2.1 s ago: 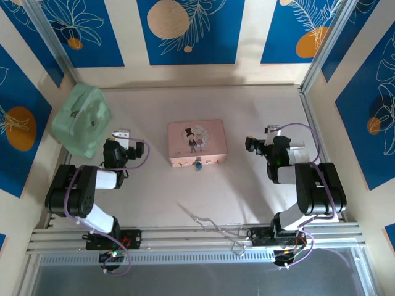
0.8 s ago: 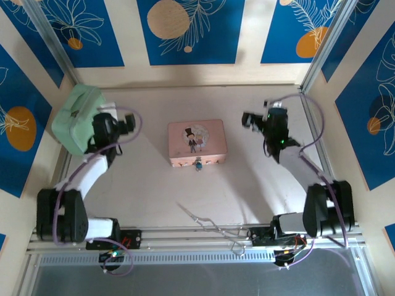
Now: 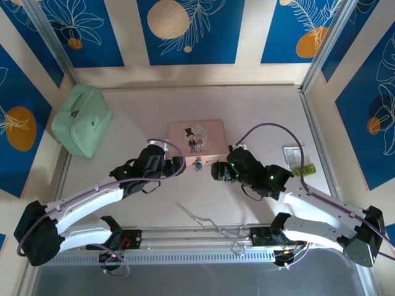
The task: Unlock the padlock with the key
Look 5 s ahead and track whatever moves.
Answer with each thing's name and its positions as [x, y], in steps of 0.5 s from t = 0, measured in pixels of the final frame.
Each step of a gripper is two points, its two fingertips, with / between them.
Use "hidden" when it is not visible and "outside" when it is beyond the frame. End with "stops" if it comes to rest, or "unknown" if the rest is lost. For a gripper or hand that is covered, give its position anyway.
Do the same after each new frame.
robot's left gripper: [169, 161]/[183, 161] [173, 162]/[186, 161] [174, 162]/[185, 160] [176, 162]/[185, 160] [176, 162]/[185, 161] [177, 162]/[185, 161] [177, 163]/[185, 162] [178, 162]/[185, 161] [178, 162]/[185, 161] [181, 162]/[189, 160] [184, 171]/[192, 167]
robot's right gripper: [216, 167]/[235, 166] [204, 175]/[220, 173] [195, 167]/[209, 165] [193, 166]/[205, 164] [194, 167]/[204, 165] [195, 168]/[204, 165] [194, 167]/[203, 165] [196, 166]/[201, 165] [198, 166]/[200, 165] [200, 166]/[201, 166] [201, 168]/[201, 168]

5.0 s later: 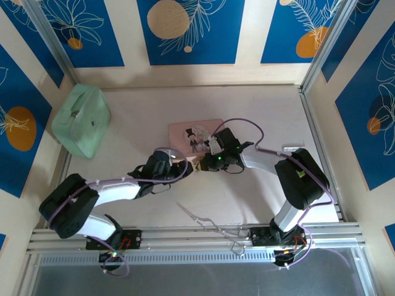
pink tin box: [199, 143] [196, 143] [197, 142] [197, 141] [196, 140] [196, 139] [196, 139] [196, 138] stops
small blue padlock: [199, 165] [199, 164] hidden hidden [197, 163] [197, 161] [197, 161] [196, 160] hidden hidden [196, 156]
small silver key: [196, 170] [196, 170] [195, 169] [194, 168] [194, 168] hidden hidden hidden hidden hidden [197, 160]
robot's left gripper: [185, 172]/[192, 167] [191, 168]/[196, 163] [192, 166]/[197, 160] [193, 167]/[197, 161] [186, 174]/[191, 168] [191, 172]/[195, 166] [192, 170]/[195, 166] [193, 168]/[194, 167] [195, 165]/[195, 165] [197, 161]/[197, 161] [197, 162]/[197, 162]
robot's right gripper: [201, 168]/[201, 168] [200, 168]/[200, 168] [199, 167]/[199, 167] [199, 166]/[199, 166] [198, 166]/[198, 166] [198, 164]/[198, 164] [197, 164]/[197, 164] [197, 163]/[197, 163] [194, 161]/[199, 162] [195, 156]/[201, 159] [195, 153]/[198, 154]

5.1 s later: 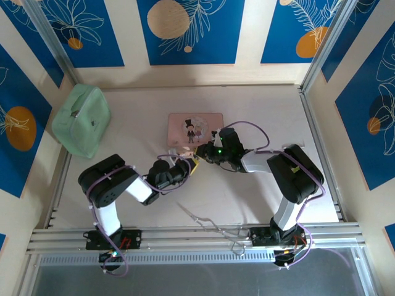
robot's left gripper: [196, 163]/[197, 161] [191, 157]/[193, 153] [190, 161]/[193, 157] [193, 157]/[195, 153] [195, 154]/[195, 153] [192, 157]/[192, 157] [194, 161]/[194, 161] [192, 163]/[192, 163] [191, 165]/[191, 165] stops
robot's right gripper: [196, 153]/[197, 154] [197, 153]/[197, 153] [196, 152]/[197, 152] [196, 151]/[197, 151] [197, 150]/[198, 151] [197, 152]/[203, 155] [207, 158]/[213, 162] [203, 161]/[209, 165] [198, 161]/[205, 165] [193, 157]/[199, 161] [190, 157]/[196, 161]

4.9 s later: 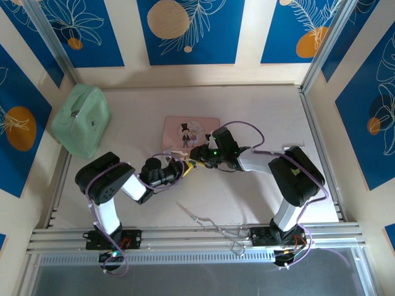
small blue padlock: [193, 162] [192, 161] [191, 160] [189, 159] [188, 158] [186, 159] [183, 159] [183, 159] [183, 159] [183, 159] hidden
small silver key: [195, 166] [194, 166] [193, 165] [191, 163] [190, 163] [188, 164] [184, 163] [183, 163] [183, 163] [183, 163] hidden
robot's left gripper: [191, 166]/[191, 166] [190, 165]/[190, 165] [189, 164]/[189, 164] [188, 162]/[188, 162] [188, 170]/[191, 166] [181, 165]/[184, 161] [182, 169]/[184, 166] [181, 165]/[182, 163] [182, 165]/[183, 163] [183, 164]/[183, 163] [180, 161]/[180, 161]
robot's right gripper: [190, 158]/[196, 161] [189, 157]/[195, 160] [188, 157]/[193, 160] [190, 157]/[191, 157] [190, 156]/[190, 156] [190, 158]/[190, 158] [186, 158]/[186, 158] [186, 158]/[186, 158] [186, 158]/[186, 158] [186, 158]/[186, 158] [180, 156]/[185, 160]

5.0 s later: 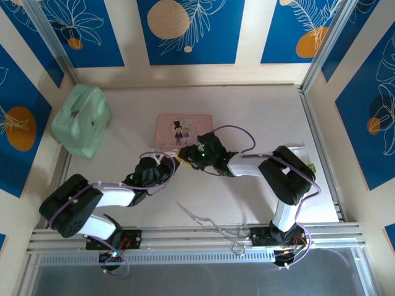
pink tin box: [183, 137] [182, 136] [181, 136] [182, 136] [182, 136] [182, 136] [181, 138] [178, 140] [176, 141] stops
robot's left gripper: [180, 161]/[180, 161] [180, 161]/[180, 161] [178, 165]/[181, 162] [179, 164]/[182, 161] [181, 161]/[181, 160] [179, 161]/[180, 161] [184, 169]/[184, 169] [180, 169]/[193, 174] [154, 160]/[166, 159] [154, 163]/[166, 159] [144, 153]/[156, 148]
robot's right gripper: [179, 156]/[185, 160] [182, 157]/[182, 157] [182, 157]/[183, 157] [181, 157]/[182, 157] [181, 156]/[182, 156] [181, 157]/[181, 158] [179, 161]/[180, 162] [179, 164]/[180, 165] [177, 168]/[177, 168] [184, 178]/[191, 179] [197, 172]/[207, 172]

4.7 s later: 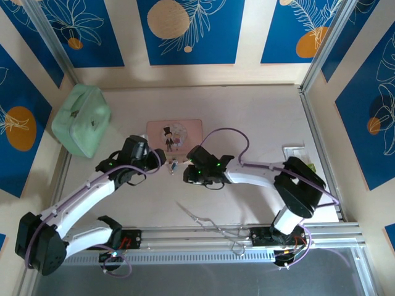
pink tin box: [175, 142] [175, 142] [175, 142] [175, 142] [182, 140] [190, 139] stops
small silver key: [172, 171] [172, 171] [172, 171] [172, 171] [178, 168] [185, 168] [188, 168] hidden hidden hidden hidden
robot's left gripper: [151, 160]/[162, 156] [145, 149]/[158, 144] [143, 149]/[157, 144] [143, 148]/[157, 143] [151, 146]/[160, 143] [164, 147]/[172, 144] stops
robot's right gripper: [188, 177]/[194, 178] [200, 171]/[211, 170] [209, 174]/[219, 173] [202, 170]/[209, 170] [197, 171]/[202, 171] [193, 165]/[193, 165] [196, 165]/[197, 165] [192, 165]/[199, 164] [190, 162]/[196, 161] [195, 161]/[198, 161] [193, 165]/[201, 163]

